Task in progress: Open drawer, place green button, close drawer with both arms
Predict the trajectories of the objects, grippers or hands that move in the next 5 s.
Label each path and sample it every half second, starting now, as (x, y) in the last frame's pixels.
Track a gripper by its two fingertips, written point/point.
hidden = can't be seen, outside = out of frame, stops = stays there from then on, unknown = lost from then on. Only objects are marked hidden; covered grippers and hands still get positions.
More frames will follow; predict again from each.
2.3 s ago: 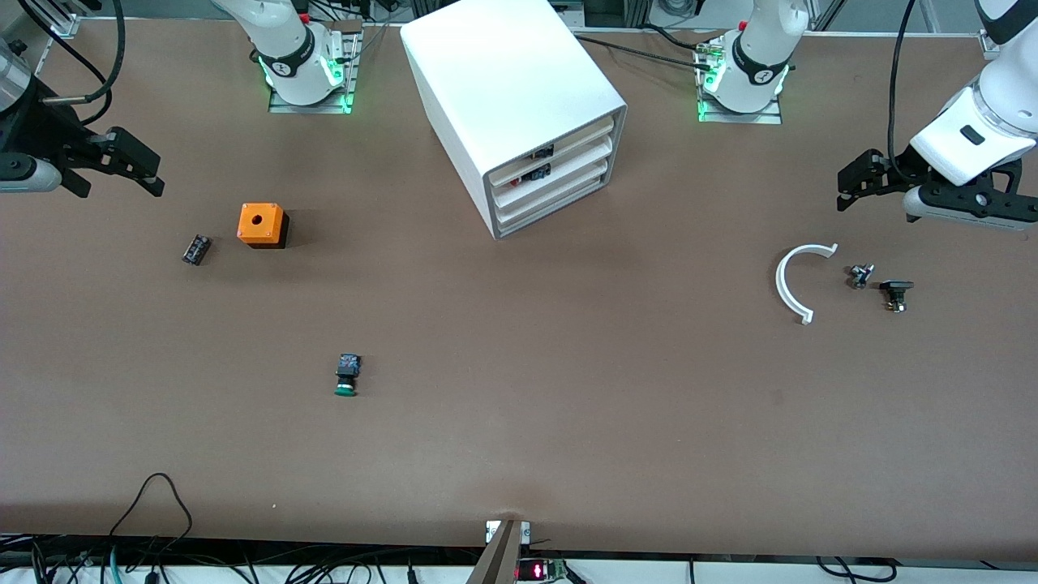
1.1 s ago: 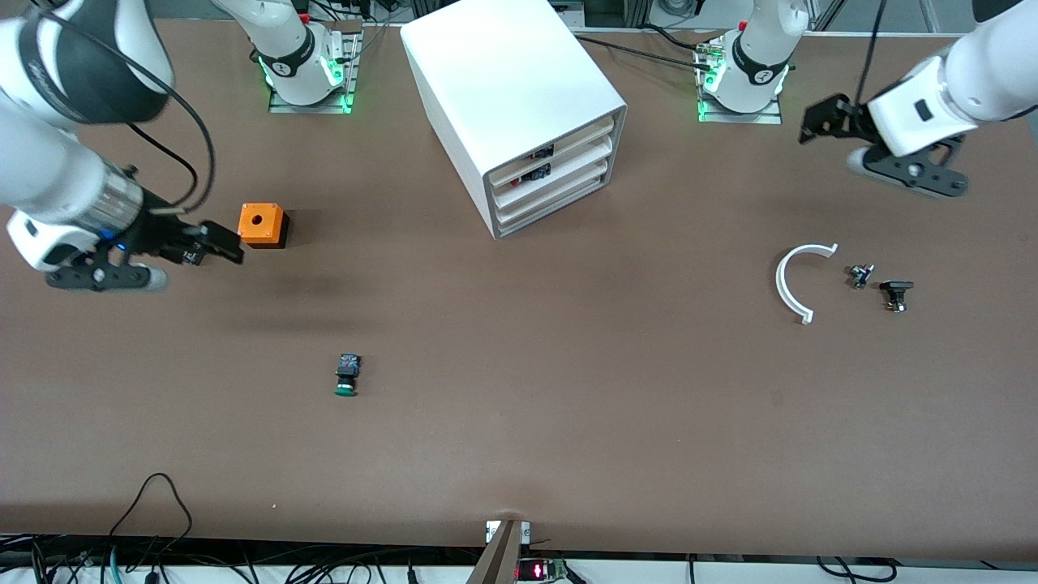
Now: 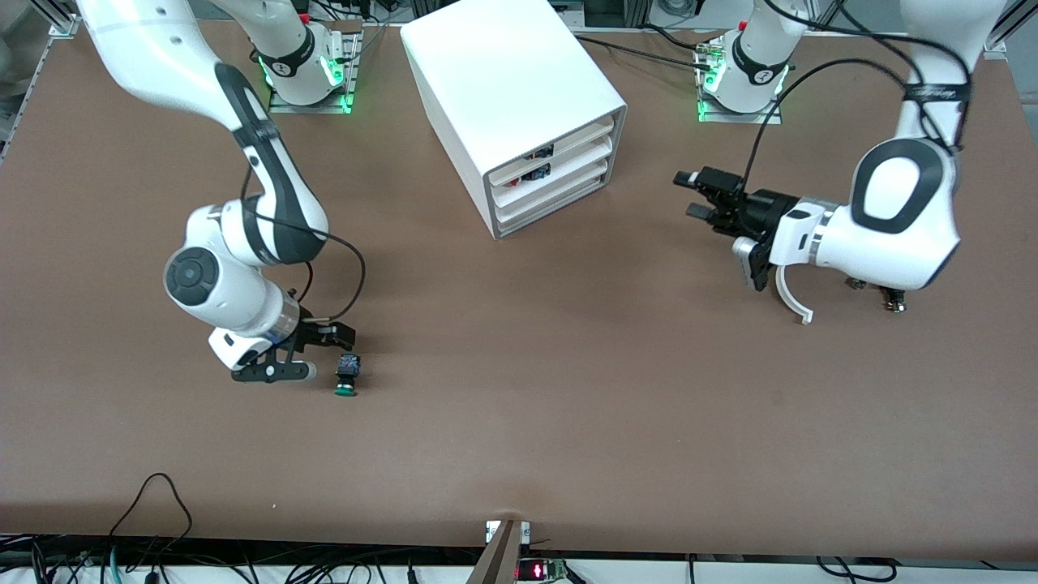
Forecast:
green push button: (347, 375) (347, 375) (347, 375) (347, 375) (356, 379) (392, 365) (429, 351) (470, 331) (533, 285) (551, 278) (568, 272)
white drawer: (525, 159) (525, 159) (525, 159) (525, 159) (525, 159) (540, 178) (556, 199) (570, 219) (576, 227) stops
robot's left gripper: (676, 179)/(687, 208) (640, 205)/(640, 231) (596, 194)/(598, 212) (582, 184)/(585, 202) (571, 176)/(574, 193) (571, 183)/(572, 188) (593, 223)/(594, 228) (621, 258)/(622, 263) (630, 255)/(633, 274) (656, 248)/(671, 276) (689, 247)/(721, 267)
robot's right gripper: (302, 348)/(347, 346) (324, 364)/(366, 362) (335, 367)/(365, 366) (339, 371)/(357, 370) (353, 368)/(370, 373) (382, 358)/(398, 368) (415, 343)/(430, 356) (482, 313)/(495, 330) (544, 265)/(556, 282) (581, 245)/(593, 260) (588, 254)/(599, 268)

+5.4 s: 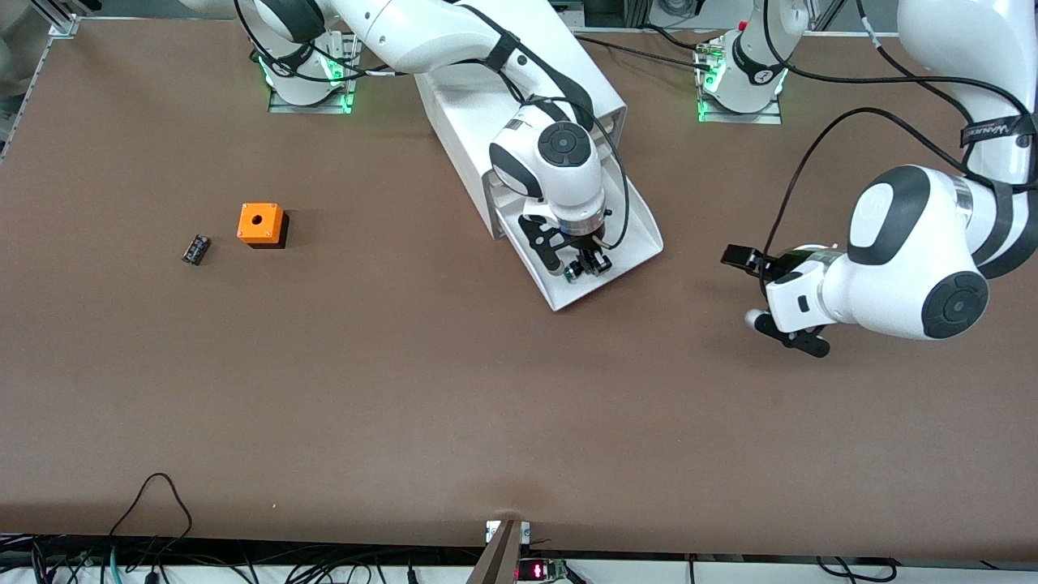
green push button: (582, 268) (584, 269) (584, 269) (584, 269) (584, 269) (584, 269) (584, 269) (573, 255) (557, 233) (544, 214) hidden
white drawer: (576, 227) (576, 227) (576, 227) (576, 227) (576, 227) (576, 227) (576, 227) (565, 212) (549, 191) (536, 173) (529, 164)
robot's left gripper: (726, 258)/(769, 278) (756, 279)/(806, 300) (761, 299)/(814, 306) (701, 329)/(747, 316) (649, 320)/(686, 302) (624, 310)/(659, 292) (616, 306)/(652, 291) (589, 283)/(627, 268) (570, 255)/(608, 241) (556, 236)/(594, 222) (546, 221)/(583, 207)
robot's right gripper: (586, 256)/(596, 271) (577, 250)/(599, 284) (539, 267)/(567, 302) (434, 300)/(475, 331) (332, 311)/(383, 331) (213, 290)/(271, 297) (141, 241)/(204, 241) (128, 205)/(191, 205) (107, 203)/(171, 202) stops

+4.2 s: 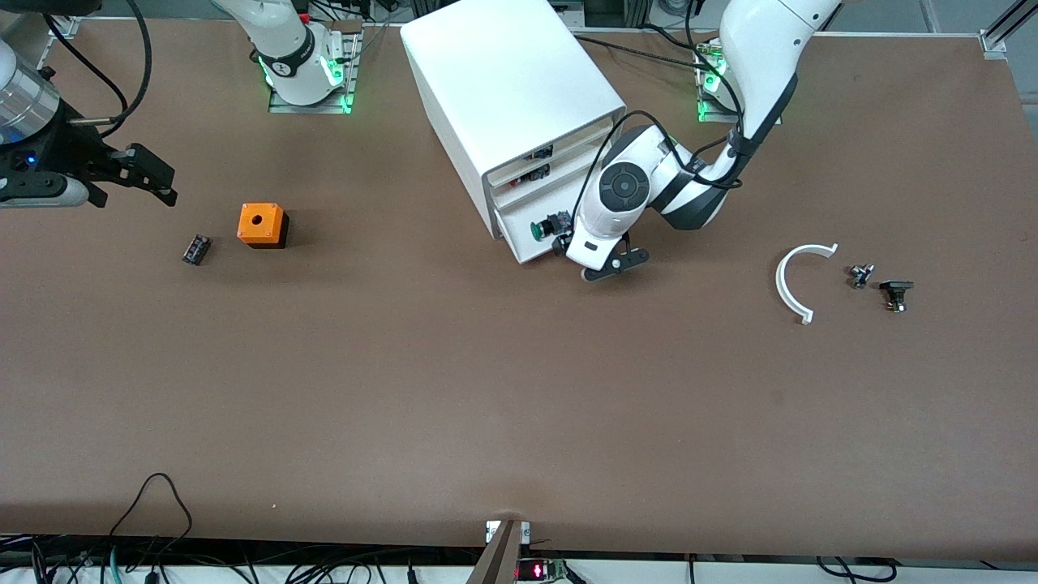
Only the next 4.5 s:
green push button: (551, 225) (540, 208) hidden hidden hidden hidden hidden hidden hidden hidden
white drawer: (543, 183) (532, 167) (528, 162) stops
robot's left gripper: (566, 250)/(604, 236) (552, 231)/(590, 217) (543, 218)/(581, 204) (539, 208)/(577, 194) (540, 207)/(577, 193) (555, 221)/(595, 207) (609, 245)/(656, 237) (678, 242)/(734, 244) (795, 244)/(854, 257) (822, 215)/(883, 226)

